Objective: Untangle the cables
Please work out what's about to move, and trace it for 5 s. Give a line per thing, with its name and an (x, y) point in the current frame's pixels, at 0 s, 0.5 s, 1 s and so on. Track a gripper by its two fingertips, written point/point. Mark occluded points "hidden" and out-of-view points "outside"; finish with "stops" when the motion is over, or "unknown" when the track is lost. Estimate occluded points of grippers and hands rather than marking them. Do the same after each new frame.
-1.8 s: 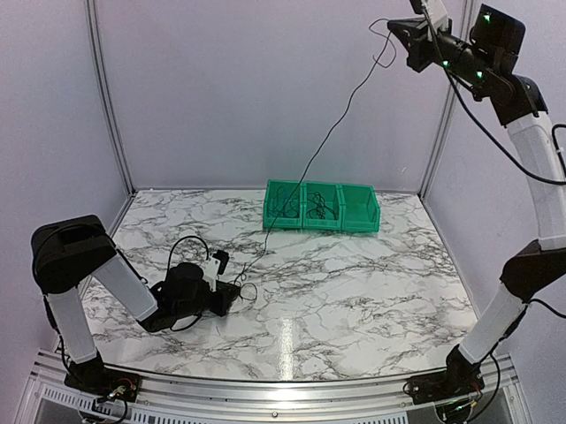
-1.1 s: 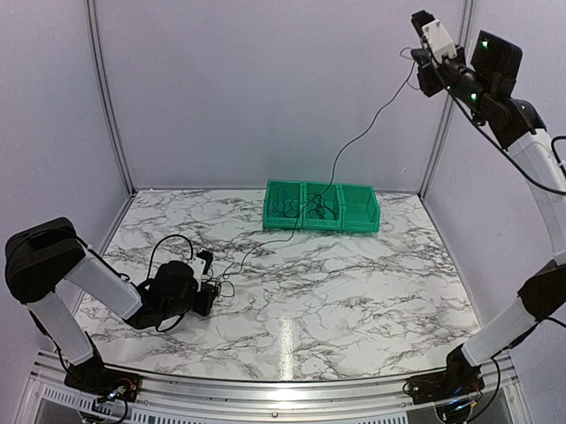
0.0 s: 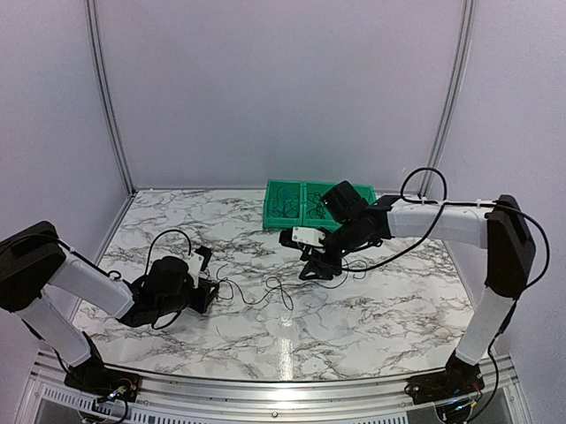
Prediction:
long black cable: (287, 284) (287, 284) (296, 283) (312, 277) (323, 247) (307, 193) (343, 151) (362, 151) (363, 162) (363, 174) (365, 184)
robot's left gripper: (210, 283)/(218, 286) (210, 280)/(222, 285) (221, 271)/(236, 276) (227, 283)/(239, 287) (223, 283)/(236, 287) (221, 283)/(234, 286) (221, 269)/(235, 273) (219, 267)/(232, 272) (218, 269)/(231, 273) (218, 275)/(232, 279) (218, 275)/(232, 279)
robot's right gripper: (301, 278)/(303, 260) (284, 292)/(285, 273) (277, 301)/(280, 281) (277, 284)/(277, 283) (296, 229)/(296, 229) (321, 155)/(322, 154) (353, 108)/(353, 108) (380, 110)/(380, 110) (377, 130)/(377, 130) (380, 160)/(380, 159) (393, 161)/(393, 161)

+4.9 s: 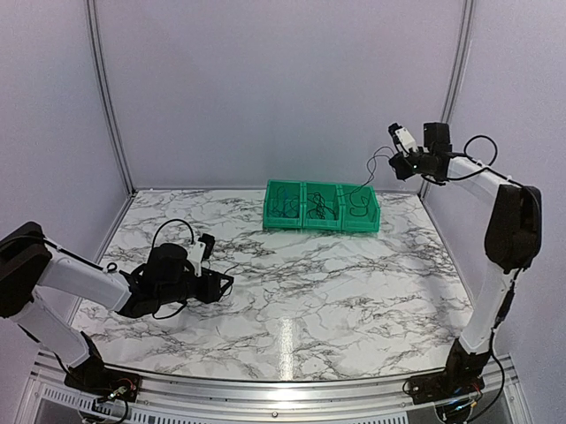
long black cable: (365, 184) (365, 188) (364, 193) (357, 201) (358, 204) (359, 206) (362, 211) stops
robot's left gripper: (218, 275)/(232, 280) (220, 273)/(234, 278) (220, 274)/(234, 279) (220, 276)/(234, 281) (221, 277)/(235, 281) (221, 278)/(236, 282) (222, 279)/(237, 284) (225, 276)/(239, 281) (227, 274)/(242, 280) (231, 277)/(245, 282) (231, 277)/(246, 282)
robot's right gripper: (390, 163)/(391, 162) (401, 158)/(401, 158) (374, 181)/(374, 181) (357, 191)/(357, 191) (358, 204)/(358, 204) (356, 208)/(357, 208) (358, 213)/(362, 212) (365, 191)/(377, 186) (370, 220)/(383, 214) (376, 234)/(390, 228) (369, 240)/(382, 234)

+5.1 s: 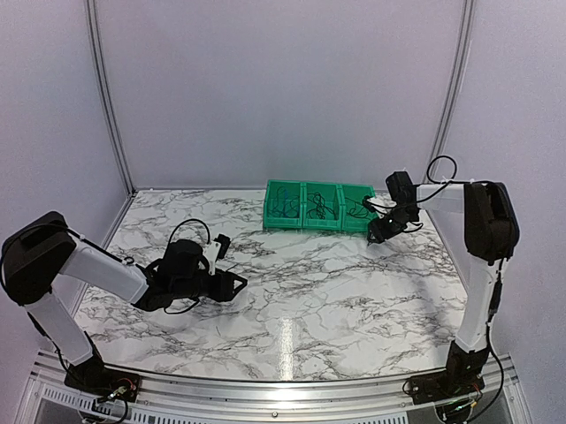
long black cable: (363, 215) (364, 215) (365, 216) (365, 215) (361, 208) (358, 203) (359, 208) stops
robot's left gripper: (231, 278)/(246, 283) (232, 282)/(246, 287) (233, 282)/(248, 287) (233, 281)/(248, 286) (233, 282)/(248, 287) (234, 283)/(249, 289) (234, 284)/(250, 289) (234, 284)/(249, 289) (233, 282)/(249, 287) (206, 251)/(226, 255) (187, 262)/(205, 262)
robot's right gripper: (369, 240)/(381, 234) (372, 225)/(384, 219) (385, 230)/(400, 226) (384, 230)/(385, 230) (373, 197)/(373, 197) (363, 197)/(364, 197) (357, 211)/(357, 211) (358, 218)/(360, 217) (364, 197)/(376, 192) (354, 216)/(364, 206) (341, 232)/(347, 221)

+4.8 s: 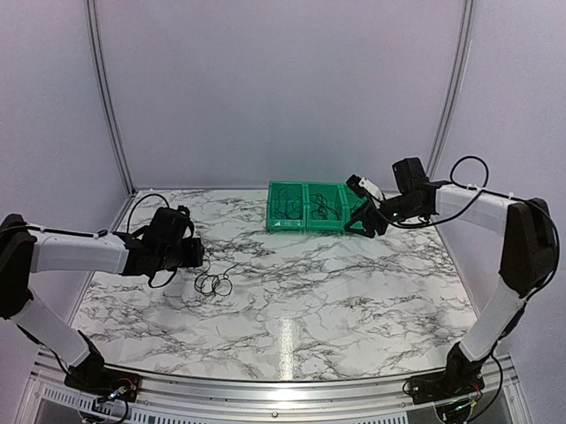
curled black cable: (212, 281) (212, 281) (215, 276) (213, 269) (209, 263) (202, 260) (198, 256) (168, 278) (174, 278) (202, 276) (227, 276)
short thin dark cable: (217, 282) (217, 282) (219, 281) (222, 280) (219, 278) (218, 277) (221, 267) (184, 281) (180, 283) (210, 289) (239, 295)
robot's left gripper: (187, 251)/(203, 250) (193, 262)/(208, 264) (204, 258)/(205, 258) (198, 249)/(198, 249) (192, 244)/(193, 244) (183, 241)/(184, 241) (147, 223)/(147, 223) (143, 246)/(144, 246) (158, 252)/(159, 252) (201, 240)/(201, 241) (211, 243)/(211, 243)
robot's right gripper: (345, 228)/(352, 217) (337, 236)/(342, 224) (320, 246)/(323, 233) (251, 273)/(251, 255) (235, 286)/(236, 272) (218, 276)/(218, 276) (237, 239)/(237, 238) (279, 273)/(279, 273) (272, 272)/(275, 265) (238, 247)/(242, 232) (218, 250)/(222, 236)

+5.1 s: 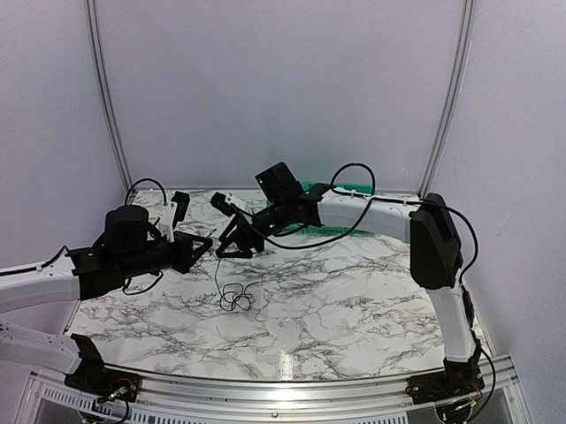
curled black cable: (226, 278) (225, 277) (227, 278) (231, 276) (237, 274) (241, 269) (232, 250) (231, 228) (233, 153) (294, 170) (347, 182)
short thin dark cable: (239, 298) (238, 299) (237, 300) (241, 301) (251, 302) (258, 301) (246, 285) (252, 277) (253, 287) stops
robot's left gripper: (211, 242)/(211, 242) (210, 241)/(210, 242) (211, 244)/(211, 244) (221, 251)/(221, 251) (209, 261)/(218, 263) (199, 246)/(211, 247) (223, 277)/(236, 282) (246, 280)/(246, 280) (243, 288)/(243, 289) (239, 287)/(240, 287) (240, 284)/(240, 284)
robot's right gripper: (219, 255)/(222, 241) (228, 264)/(229, 248) (221, 249)/(221, 248) (227, 247)/(227, 247) (234, 240)/(234, 240) (239, 245)/(239, 244) (231, 224)/(231, 224) (228, 213)/(229, 213) (251, 123)/(252, 123) (290, 152)/(291, 152) (354, 156)/(354, 156)

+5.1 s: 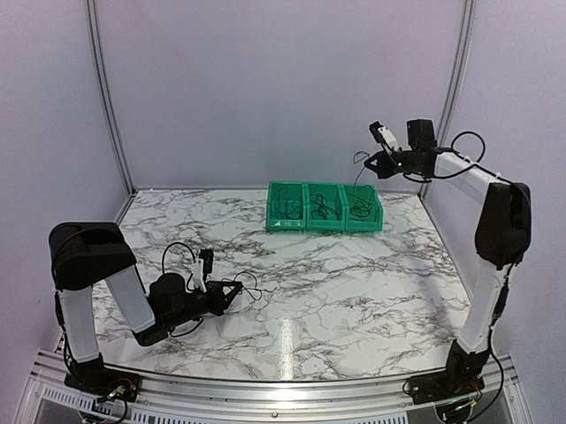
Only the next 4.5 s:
curled black cable: (361, 185) (362, 201) (362, 207) hidden hidden (362, 208) stops
robot's right gripper: (366, 164)/(366, 164) (365, 189)/(365, 189) (362, 200)/(365, 200) (371, 191)/(381, 188) (300, 247)/(305, 237) (279, 289)/(281, 277) (279, 289)/(280, 277) (276, 291)/(276, 277) (277, 297)/(278, 286) (276, 289)/(276, 289)

